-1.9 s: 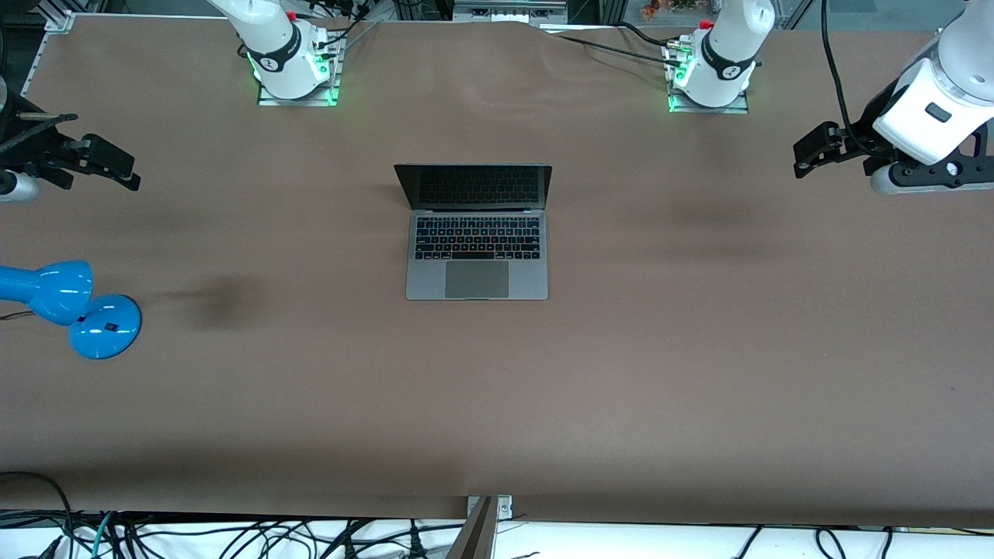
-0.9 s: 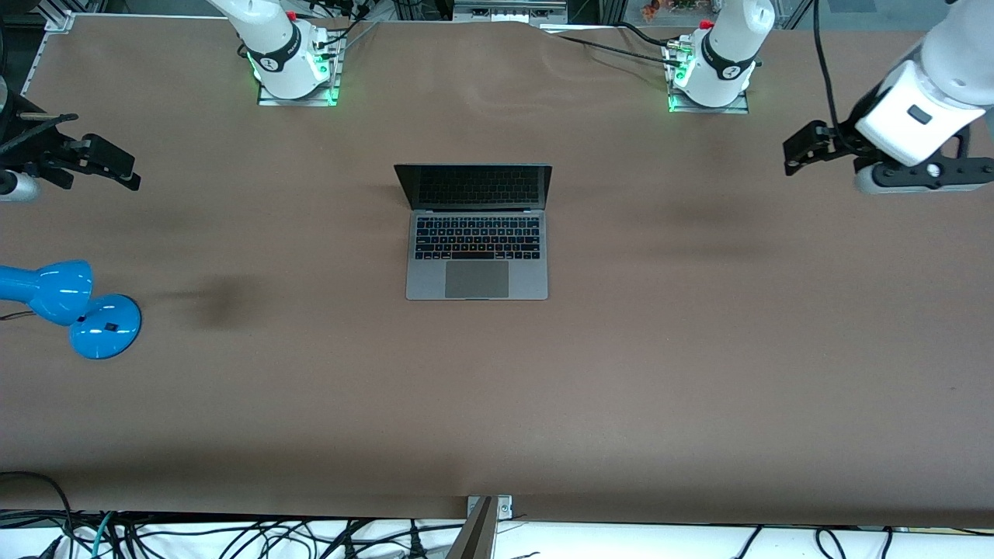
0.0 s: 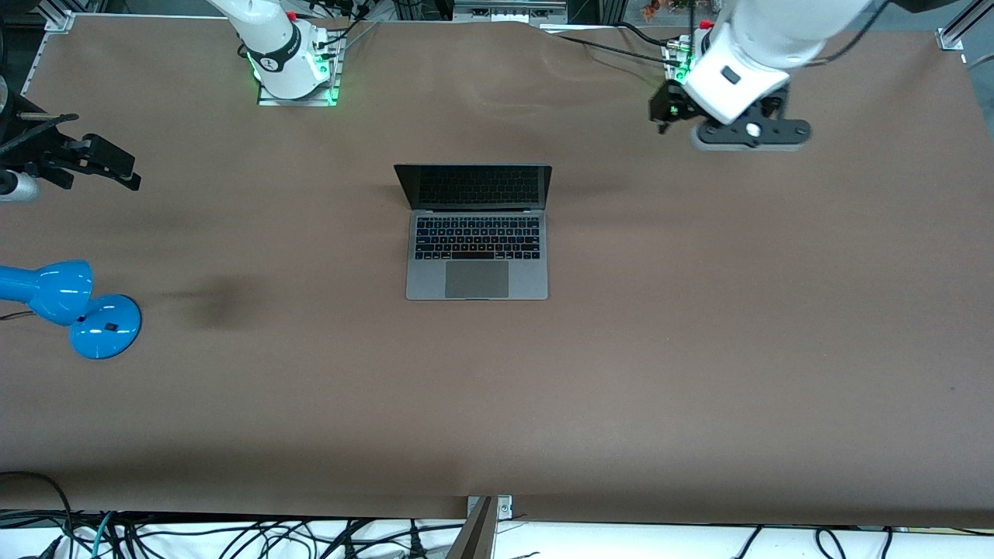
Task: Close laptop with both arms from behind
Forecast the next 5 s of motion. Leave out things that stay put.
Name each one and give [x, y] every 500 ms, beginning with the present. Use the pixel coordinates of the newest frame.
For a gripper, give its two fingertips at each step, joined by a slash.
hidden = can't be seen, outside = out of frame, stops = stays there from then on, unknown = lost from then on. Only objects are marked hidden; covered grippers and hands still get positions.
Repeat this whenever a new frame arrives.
grey laptop: [475, 231] [475, 231] [475, 231] [475, 231] [475, 231] [475, 231] [475, 231] [475, 233] [475, 239] [475, 247] [475, 253]
robot's left gripper: [661, 129]/[722, 128] [613, 107]/[672, 105] [557, 88]/[612, 85] [524, 90]/[574, 87] [514, 109]/[546, 107] [528, 112]/[529, 112] [524, 126]/[525, 126] [527, 154]/[527, 154] [526, 174]/[526, 174] [526, 188]/[527, 188] [532, 201]/[532, 201]
robot's right gripper: [74, 184]/[136, 185] [76, 184]/[137, 185] [97, 184]/[158, 183] [173, 173]/[229, 166] [274, 159]/[327, 154] [354, 135]/[390, 135] [397, 136]/[398, 136] [407, 143]/[407, 143] [413, 159]/[413, 159] [411, 190]/[411, 190] [413, 211]/[413, 211]

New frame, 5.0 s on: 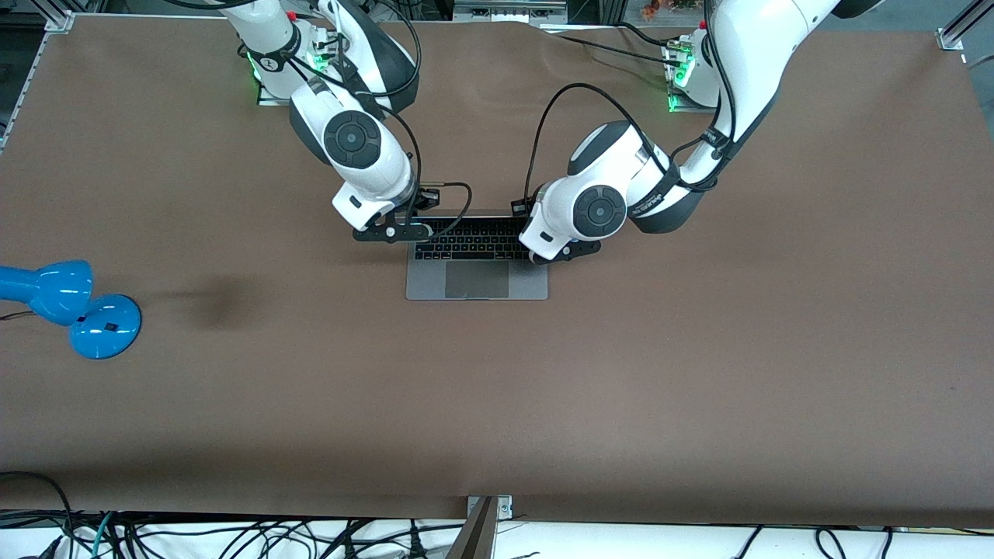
robot's left gripper: [532, 201]/[532, 201] [533, 211]/[534, 211] [539, 234]/[539, 234] [533, 249]/[533, 249] [532, 258]/[533, 257] [532, 261]/[533, 261] [522, 267]/[544, 262] [523, 267]/[563, 259] [548, 240]/[593, 236] [621, 210]/[673, 210] [705, 180]/[764, 184]
robot's right gripper: [413, 210]/[413, 210] [413, 227]/[413, 227] [414, 245]/[414, 245] [420, 257]/[420, 257] [424, 266]/[424, 266] [422, 277]/[423, 277] [422, 283]/[422, 283] [396, 284]/[414, 284] [344, 286]/[390, 289] [254, 285]/[303, 287] [166, 279]/[221, 277]

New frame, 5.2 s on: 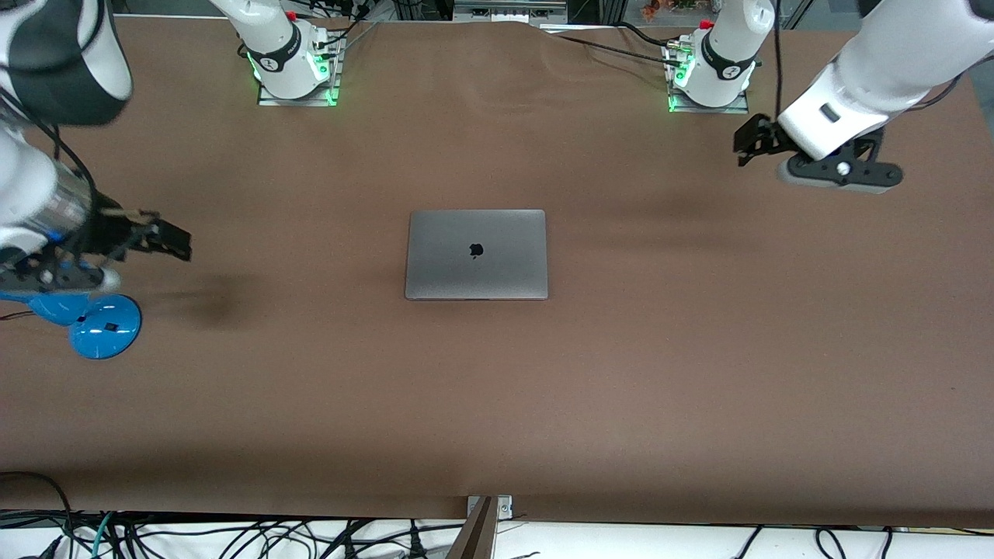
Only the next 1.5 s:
robot's left gripper: [739, 163]/[800, 169] [769, 140]/[831, 147] [787, 146]/[851, 152] [790, 160]/[855, 165]
robot's right gripper: [127, 255]/[187, 255] [63, 179]/[130, 184] [76, 184]/[138, 188] [79, 185]/[142, 188]

